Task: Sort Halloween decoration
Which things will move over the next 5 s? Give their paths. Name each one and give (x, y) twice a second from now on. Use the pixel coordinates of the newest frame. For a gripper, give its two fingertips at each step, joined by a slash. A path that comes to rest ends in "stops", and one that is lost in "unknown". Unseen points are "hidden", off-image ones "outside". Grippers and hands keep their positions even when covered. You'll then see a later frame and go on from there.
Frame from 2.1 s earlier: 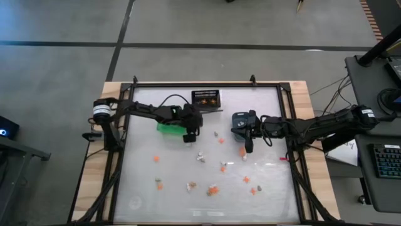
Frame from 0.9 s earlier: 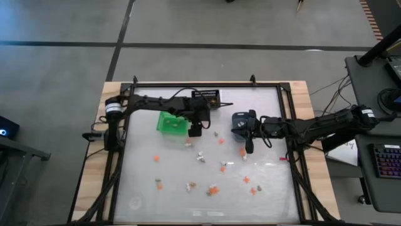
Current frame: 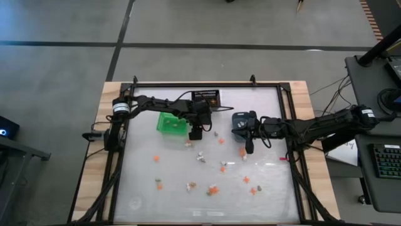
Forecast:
robot's left gripper: (201, 124)/(201, 130) (201, 126)/(201, 128) (202, 124)/(202, 127) (209, 111)/(208, 114) (201, 126)/(201, 128) stops

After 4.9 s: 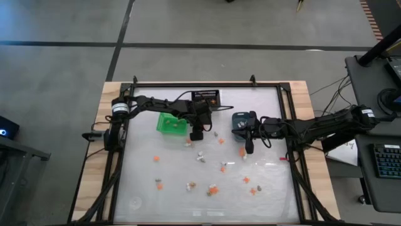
orange Halloween decoration: (203, 127) (206, 122) (207, 119) hidden (204, 102) stops
robot's left gripper: (202, 126)/(202, 129) (203, 124)/(203, 127) (206, 105)/(206, 108) (198, 94)/(199, 97) (196, 96)/(197, 100) (202, 114)/(202, 118) (187, 137)/(187, 141) (180, 146)/(178, 151) (181, 147)/(180, 152) (182, 144)/(181, 148) (182, 143)/(181, 148)
robot's right gripper: (232, 132)/(232, 132) (232, 132)/(232, 132) (232, 132)/(232, 131) (231, 131)/(231, 131) (230, 129)/(230, 129) (228, 136)/(228, 136) (232, 158)/(232, 158) (246, 169)/(246, 169) (246, 161)/(249, 158) (241, 159)/(247, 155) (243, 159)/(248, 156)

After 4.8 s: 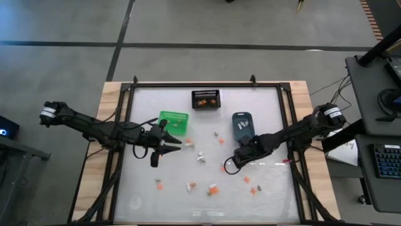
robot's left gripper: (182, 144)/(181, 148) (182, 142)/(181, 147) (182, 143)/(182, 147) (193, 151)/(193, 155) (194, 152)/(194, 156) (196, 148)/(196, 152) (186, 134)/(186, 138) (168, 123)/(168, 128) (161, 120)/(161, 125) stops
robot's right gripper: (243, 158)/(248, 155) (245, 160)/(247, 158) (245, 161)/(245, 161) (240, 138)/(240, 138) (236, 132)/(236, 132) (233, 138)/(233, 138) (229, 136)/(229, 136) (228, 139)/(228, 139) (229, 140)/(229, 140) (230, 142)/(229, 140) (229, 144)/(228, 138)

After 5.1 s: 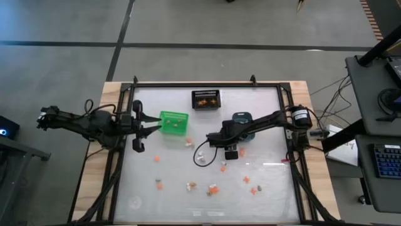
robot's left gripper: (161, 120)/(162, 126) (161, 120)/(162, 126) (163, 121)/(163, 126) (163, 121)/(163, 126) (165, 122)/(165, 127) (169, 124)/(169, 129) (176, 126)/(177, 131) (183, 132)/(184, 136) (194, 142)/(194, 147) (205, 139)/(204, 143) (214, 131)/(213, 135)
robot's right gripper: (228, 143)/(228, 138) (228, 142)/(228, 140) (224, 139)/(224, 139) (214, 133)/(214, 133) (227, 113)/(227, 113) (238, 114)/(238, 114) (237, 114)/(239, 111) (229, 120)/(230, 117) (229, 135)/(230, 132) (232, 143)/(233, 140) (231, 139)/(232, 136)

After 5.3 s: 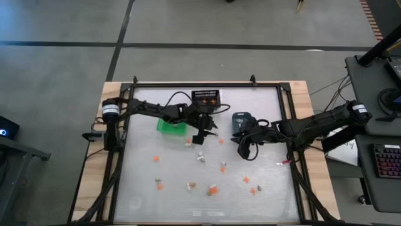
gray Halloween decoration: (216, 134) (216, 134) (216, 133) (217, 132) (216, 129) hidden hidden hidden hidden hidden (175, 126)
robot's left gripper: (217, 128)/(215, 134) (217, 130)/(215, 137) (218, 130)/(216, 136) (217, 132)/(216, 134) (212, 127)/(212, 129) (177, 125)/(177, 126) (169, 121)/(169, 122) (169, 122)/(169, 124) (169, 119)/(169, 122) (177, 116)/(177, 120) (179, 112)/(180, 116)

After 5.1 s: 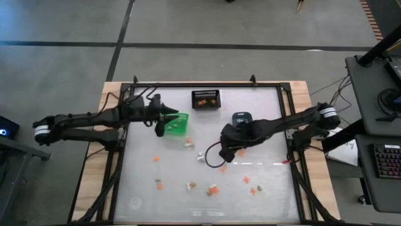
robot's right gripper: (228, 145)/(230, 143) (226, 157)/(227, 154) (225, 167)/(227, 162) (225, 167)/(228, 162) (225, 165)/(227, 162) (226, 164)/(226, 164) (224, 159)/(225, 159) (235, 136)/(235, 136) (243, 129)/(243, 129) (245, 131)/(245, 131) (243, 132)/(243, 129)

